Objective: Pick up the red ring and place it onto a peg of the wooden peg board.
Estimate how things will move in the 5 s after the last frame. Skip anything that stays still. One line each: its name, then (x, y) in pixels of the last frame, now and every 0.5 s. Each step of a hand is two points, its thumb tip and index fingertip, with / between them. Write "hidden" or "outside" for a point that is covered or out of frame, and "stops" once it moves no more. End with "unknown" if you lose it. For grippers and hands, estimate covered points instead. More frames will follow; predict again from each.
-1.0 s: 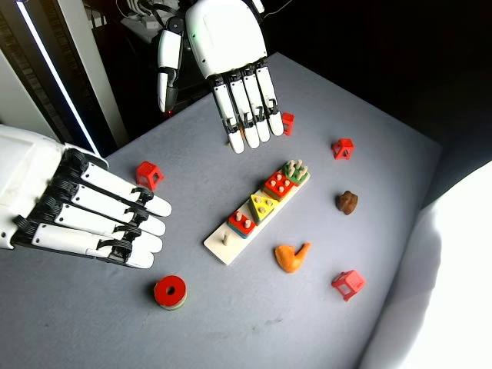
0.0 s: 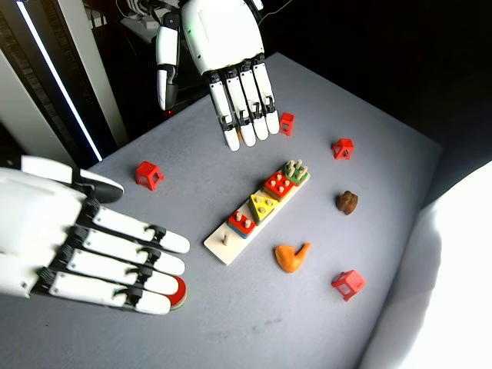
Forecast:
left robot hand: (121, 192)/(188, 247) (127, 226)/(195, 281) (148, 277)/(205, 306) (153, 282)/(206, 306) (158, 287)/(207, 306) (159, 289)/(202, 303) (158, 288)/(192, 298) (158, 288)/(189, 297) (177, 267)/(208, 273) (210, 230)/(240, 234) (218, 224)/(248, 218)
right robot hand: (166, 108)/(234, 149) (161, 107)/(229, 149) (155, 105)/(224, 148) (156, 106)/(227, 148) (158, 106)/(230, 148) (162, 108)/(233, 148) (166, 109)/(237, 147) stops

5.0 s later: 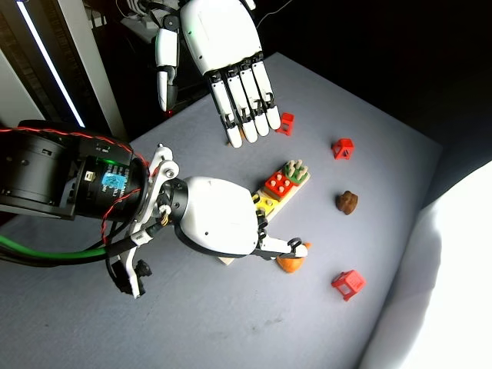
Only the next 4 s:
left robot hand: (218, 224)/(248, 218) (217, 227)/(246, 221) (216, 228)/(245, 222) (214, 228)/(245, 222) (212, 227)/(245, 220) (210, 226)/(246, 218) (167, 223)/(208, 228) (88, 221)/(141, 252) (58, 215)/(101, 254)

